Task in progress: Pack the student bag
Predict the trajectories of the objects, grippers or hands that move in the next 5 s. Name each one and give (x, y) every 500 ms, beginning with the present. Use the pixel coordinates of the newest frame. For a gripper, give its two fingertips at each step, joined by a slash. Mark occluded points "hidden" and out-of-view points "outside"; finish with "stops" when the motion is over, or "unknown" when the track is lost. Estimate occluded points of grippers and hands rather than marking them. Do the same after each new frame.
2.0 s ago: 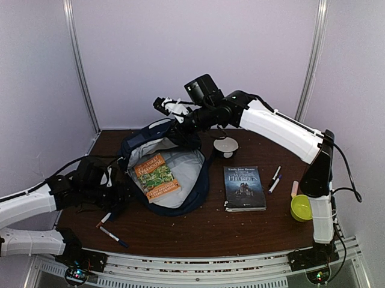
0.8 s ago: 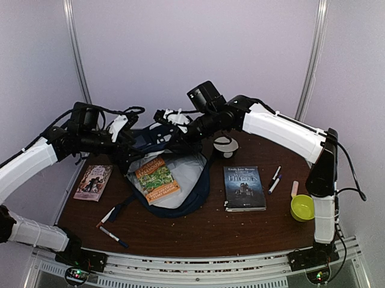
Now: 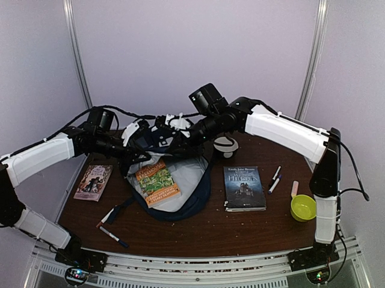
orange and green book: (158, 182) (156, 182) (156, 182) (155, 182) (154, 181) (155, 178) (154, 169) (154, 163) (154, 161) hidden hidden
robot's left gripper: (148, 155)/(149, 157) (141, 149)/(141, 149) (141, 148)/(142, 149) (140, 148)/(141, 148) (140, 148)/(141, 149) (140, 148)/(141, 149) (141, 149)/(141, 149) (141, 150)/(142, 150) (147, 160)/(148, 161) (145, 156)/(155, 165) (205, 159)/(220, 160)
robot's right gripper: (169, 151)/(169, 151) (178, 147)/(179, 139) (163, 201)/(162, 193) (152, 202)/(150, 189) (153, 211)/(149, 198) (146, 199)/(145, 188) (156, 179)/(157, 170) (171, 197)/(170, 183) (230, 186)/(234, 176) (254, 177)/(261, 174) (253, 187)/(261, 187)

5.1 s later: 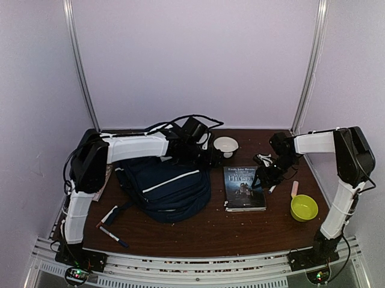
dark blue Wuthering Heights book: (244, 188) (244, 188) (242, 188) (234, 188) (227, 187) (219, 189) (218, 184) (217, 178) (215, 169) (208, 133) (205, 122)
robot's left gripper: (209, 166)/(225, 165) (219, 177)/(233, 172) (223, 184)/(235, 179) (225, 178)/(236, 174) (221, 176)/(231, 172) (201, 186)/(214, 182) (203, 186)/(214, 181) (206, 182)/(209, 180) (206, 164)/(208, 162) (193, 126)/(194, 124) (190, 123)/(190, 121)
robot's right gripper: (253, 187)/(261, 187) (252, 188)/(260, 188) (252, 188)/(258, 189) (250, 187)/(257, 189) (241, 188)/(247, 190) (228, 189)/(234, 192) (227, 189)/(233, 192) (231, 188)/(237, 191) (246, 158)/(251, 158) (240, 126)/(243, 131) (225, 131)/(225, 138)

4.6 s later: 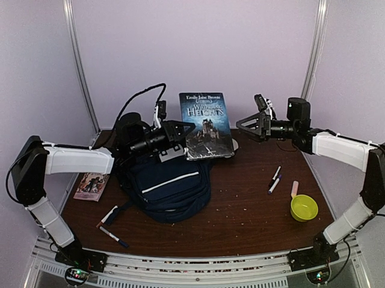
dark blue Wuthering Heights book: (206, 126) (204, 121) (197, 116) (197, 117) (212, 118) (229, 147) (237, 162) (238, 164) (239, 164) (239, 164) (236, 168)
robot's left gripper: (192, 127)/(193, 125) (189, 123)/(189, 121) (183, 120)/(183, 117) (182, 121)/(182, 118) (175, 130)/(180, 125) (159, 174)/(169, 185) (173, 196)/(177, 204) (174, 196)/(179, 205) (181, 200)/(186, 206) (184, 201)/(184, 201) (179, 167)/(179, 167)
robot's right gripper: (237, 125)/(238, 131) (226, 130)/(224, 137) (219, 134)/(216, 139) (216, 132)/(215, 135) (225, 132)/(225, 135) (248, 161)/(250, 162) (258, 168)/(260, 168) (258, 173)/(260, 173) (259, 172)/(261, 173) (259, 172)/(261, 173) (258, 175)/(259, 177)

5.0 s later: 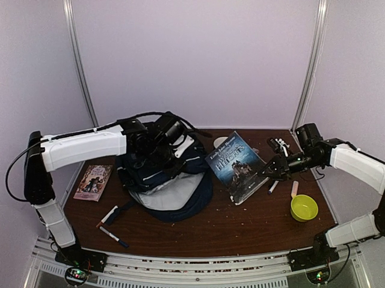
navy backpack: (165, 172) (165, 168) (165, 167) (165, 167) (166, 167) (167, 167) (168, 167) (172, 169) (172, 169) (173, 173) (172, 173)
dark blue Wuthering Heights book: (237, 167) (225, 185) (193, 196) (172, 178) (168, 176) (165, 170) (164, 167) (169, 168) (170, 169) hidden hidden
robot's left gripper: (180, 170)/(180, 170) (173, 141)/(173, 141) (173, 134)/(173, 134) (172, 128)/(172, 128) (173, 130)/(173, 130) (177, 135)/(177, 135) (180, 140)/(180, 140) (183, 141)/(183, 141) (184, 143)/(184, 143) (183, 161)/(190, 167) (119, 147)/(137, 151)
robot's right gripper: (258, 174)/(260, 176) (246, 188)/(247, 191) (214, 198)/(216, 201) (191, 178)/(191, 183) (184, 179)/(185, 183) (178, 168)/(179, 171) (175, 165)/(177, 168) (181, 165)/(188, 173) (187, 167)/(196, 178) (227, 164)/(236, 172) (227, 157)/(235, 160)

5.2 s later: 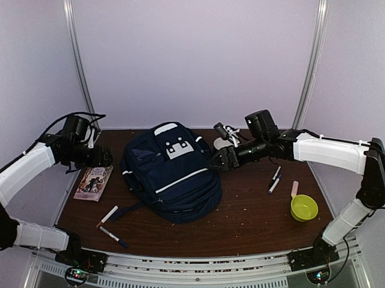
pink paperback book: (93, 182) (93, 182) (93, 182) (103, 187) (115, 192) (120, 194) stops
robot's left gripper: (92, 161)/(113, 160) (81, 175)/(98, 170) (81, 174)/(97, 168) (85, 177)/(98, 171) (103, 191)/(116, 185) (99, 198)/(113, 191) (103, 199)/(114, 191) (107, 195)/(117, 187) (108, 196)/(117, 188) (109, 191)/(117, 182) (102, 195)/(114, 186)
robot's right gripper: (207, 166)/(215, 164) (198, 181)/(205, 176) (198, 187)/(205, 182) (197, 188)/(204, 183) (191, 190)/(198, 185) (171, 193)/(177, 185) (146, 200)/(150, 188) (137, 207)/(138, 196) stops

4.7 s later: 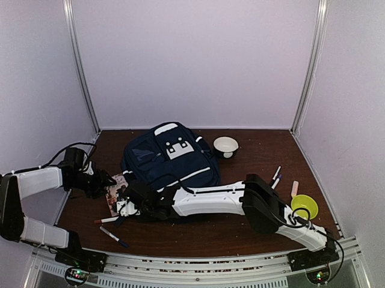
pink paperback book: (121, 194) (122, 193) (123, 190) (121, 189) (121, 189) (122, 189) (124, 187) (126, 186) stops
robot's left gripper: (108, 191)/(116, 183) (104, 200)/(115, 191) (110, 195)/(118, 186) (109, 184)/(116, 174) (102, 196)/(112, 185) (105, 203)/(115, 191) (111, 195)/(118, 183) (114, 179)/(118, 168) (120, 177)/(123, 166) (107, 156)/(117, 147) (111, 164)/(122, 156)
robot's right gripper: (139, 209)/(139, 199) (139, 208)/(138, 198) (138, 207)/(138, 198) (136, 207)/(136, 198) (136, 203)/(136, 198) (136, 203)/(137, 198) (137, 205)/(138, 199) (136, 183)/(138, 177) (135, 186)/(138, 179) (147, 203)/(150, 196) (153, 190)/(161, 181)

